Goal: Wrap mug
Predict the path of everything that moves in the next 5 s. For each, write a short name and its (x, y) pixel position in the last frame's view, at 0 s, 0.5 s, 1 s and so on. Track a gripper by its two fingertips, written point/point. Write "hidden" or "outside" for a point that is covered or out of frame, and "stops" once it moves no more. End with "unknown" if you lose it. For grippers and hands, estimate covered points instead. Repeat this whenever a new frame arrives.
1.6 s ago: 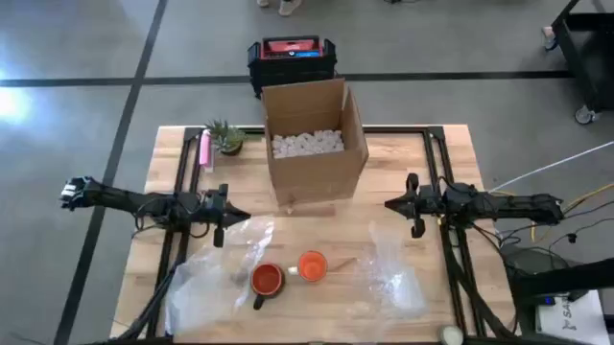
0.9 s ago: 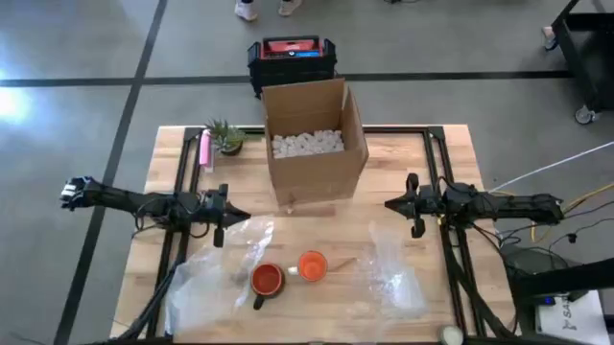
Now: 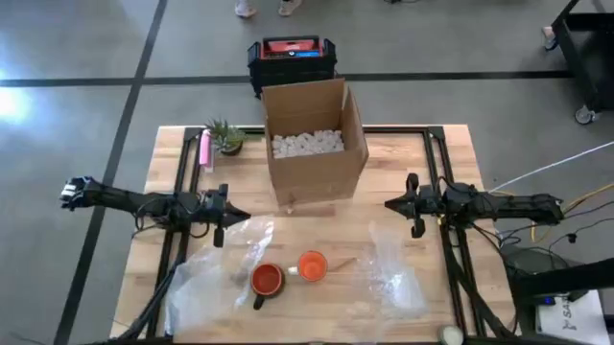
clear bubble wrap sheet: (388, 282) (388, 282) (388, 282) (388, 282) (388, 282) (385, 277) (380, 266) (375, 255) (353, 225) stops
left gripper: (251, 215)/(251, 217) (248, 202)/(248, 204) (245, 189)/(245, 191) (258, 191)/(258, 193) (285, 201)/(285, 203) (298, 206)/(298, 208) (301, 206)/(301, 208) (304, 206)/(304, 208) (310, 207)/(310, 210) (327, 216)/(328, 232) (349, 228)/(349, 231)
right gripper: (384, 203)/(384, 205) (384, 202)/(384, 204) (385, 201)/(385, 203) (388, 208)/(388, 210) (388, 232)/(389, 240) (388, 249)/(391, 263) (388, 242)/(390, 250) (388, 234)/(389, 238) (382, 214)/(382, 217) (376, 211)/(376, 214) (376, 216)/(376, 218)

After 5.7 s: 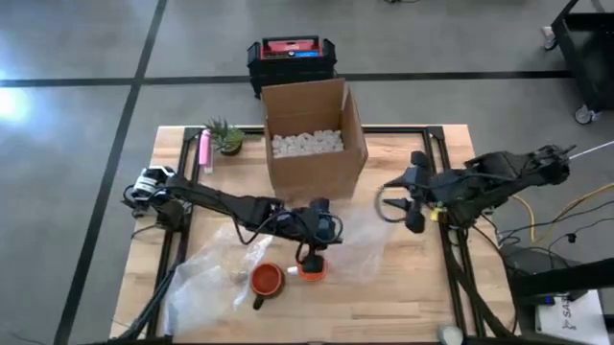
clear bubble wrap sheet: (349, 234) (349, 240) (352, 238) (344, 237) (345, 230) (365, 232) (373, 231) (372, 227) (368, 227) (363, 227) (359, 228)
left gripper: (342, 240)/(342, 241) (357, 227)/(357, 229) (362, 220)/(362, 223) (364, 219)/(364, 222) (364, 219)/(364, 222) (338, 201)/(341, 223) (337, 228)/(335, 248) (336, 243)/(335, 250) (326, 231)/(325, 234) (313, 212)/(313, 215) (300, 194)/(300, 196)
right gripper: (383, 185)/(382, 200) (394, 189)/(393, 207) (376, 210)/(376, 229) (370, 212)/(368, 237) (362, 213)/(361, 225) (391, 211)/(386, 218) (395, 211)/(393, 214) (395, 209)/(394, 211) (402, 221)/(402, 223) (411, 236)/(411, 239) (420, 252)/(420, 256)

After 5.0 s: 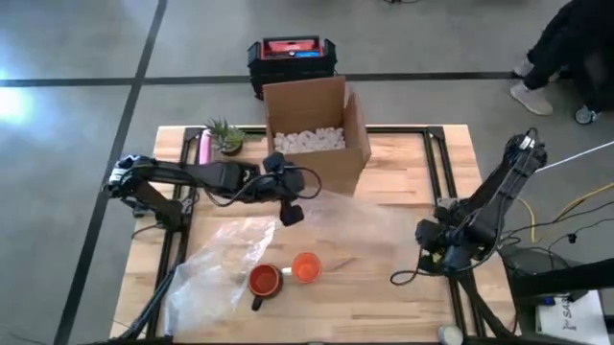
clear bubble wrap sheet: (359, 228) (359, 226) (359, 223) (360, 220) (358, 222) (357, 223) (357, 225) (354, 229) (353, 234) (353, 238) (354, 240)
left gripper: (300, 194)/(300, 196) (297, 198)/(297, 201) (294, 203)/(294, 206) (291, 208)/(291, 211) (292, 215)/(292, 218) (294, 223)/(293, 226) (293, 225)/(292, 228) (293, 226)/(292, 229) (297, 224)/(294, 234) (304, 221)/(298, 242) (306, 221)/(300, 241)
right gripper: (420, 252)/(420, 256) (412, 242)/(410, 251) (403, 233)/(400, 246) (394, 223)/(390, 241) (390, 228)/(388, 247) (385, 233)/(386, 253) (361, 235)/(359, 245) (339, 240)/(338, 247) (340, 243)/(340, 249) (357, 240)/(358, 249) (354, 236)/(355, 247)

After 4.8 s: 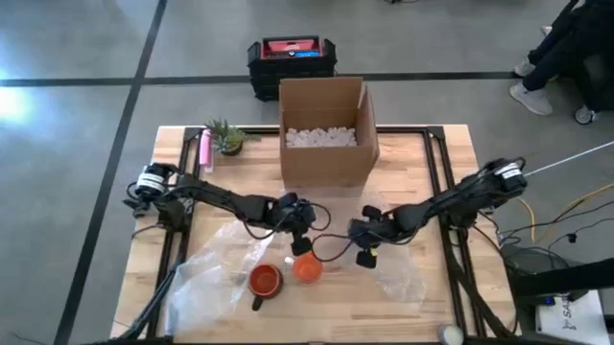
clear bubble wrap sheet: (353, 240) (356, 240) (360, 240) (364, 239) (368, 238) (369, 238) (363, 238) (362, 238) (362, 238) (362, 238) (370, 234)
left gripper: (307, 219)/(301, 241) (304, 222)/(299, 240) (300, 225)/(296, 239) (297, 228)/(294, 238) (295, 231)/(294, 235) (301, 218)/(300, 222) (301, 219)/(300, 223) (300, 224)/(299, 228) (295, 228)/(294, 232) stops
right gripper: (352, 235)/(353, 247) (356, 237)/(357, 247) (360, 240)/(361, 246) (366, 239)/(367, 243) (383, 228)/(384, 232) (349, 222)/(350, 238) (324, 236)/(325, 243) (334, 239)/(335, 244) (356, 243)/(359, 258) (361, 250)/(362, 255) (373, 241)/(374, 245)

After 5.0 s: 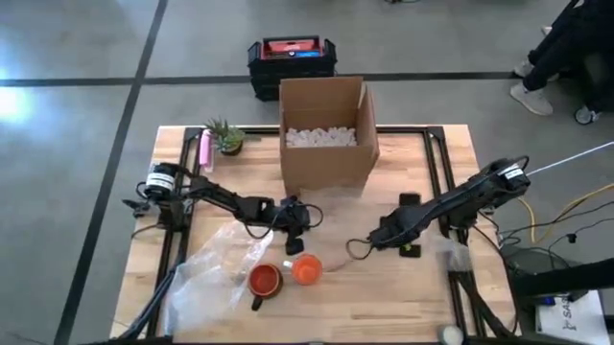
orange mug with white handle: (306, 269) (306, 269) (306, 269) (306, 269) (306, 269) (306, 269) (306, 269) (306, 269) (306, 269) (316, 261) (341, 242)
left gripper: (296, 228)/(296, 232) (294, 226)/(293, 230) (291, 225)/(290, 229) (290, 222)/(289, 226) (291, 219)/(290, 223) (292, 215)/(291, 219) (296, 220)/(291, 233) (307, 232)/(300, 251) (310, 247)/(304, 262) (317, 249)/(312, 259) (337, 231)/(335, 237)
right gripper: (373, 241)/(374, 245) (374, 245)/(376, 253) (375, 249)/(378, 261) (374, 249)/(378, 262) (373, 245)/(376, 259) (372, 241)/(375, 256) (353, 246)/(357, 261) (360, 245)/(365, 260) (370, 243)/(376, 258) (372, 245)/(378, 257) (377, 251)/(381, 256)

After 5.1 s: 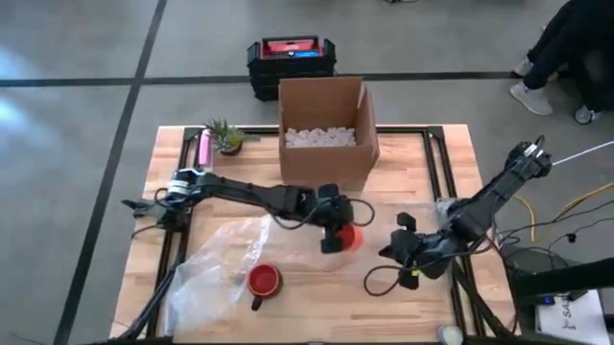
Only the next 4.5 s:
orange mug with white handle: (346, 238) (346, 225) (342, 226) (359, 225) (363, 226) (364, 225) (366, 223) stops
left gripper: (342, 227)/(340, 233) (341, 216)/(340, 221) (337, 217)/(336, 222) (352, 214)/(350, 219) (355, 214)/(353, 219) (357, 211)/(354, 220) (355, 201)/(353, 216) (348, 196)/(346, 216) (319, 210)/(313, 230) (298, 204)/(293, 223)
right gripper: (378, 252)/(382, 256) (380, 248)/(383, 252) (380, 248)/(383, 252) (380, 248)/(383, 252) (380, 243)/(383, 247) (383, 230)/(386, 237) (383, 226)/(385, 234) (384, 223)/(385, 231) (388, 220)/(389, 228) (386, 216)/(387, 225)

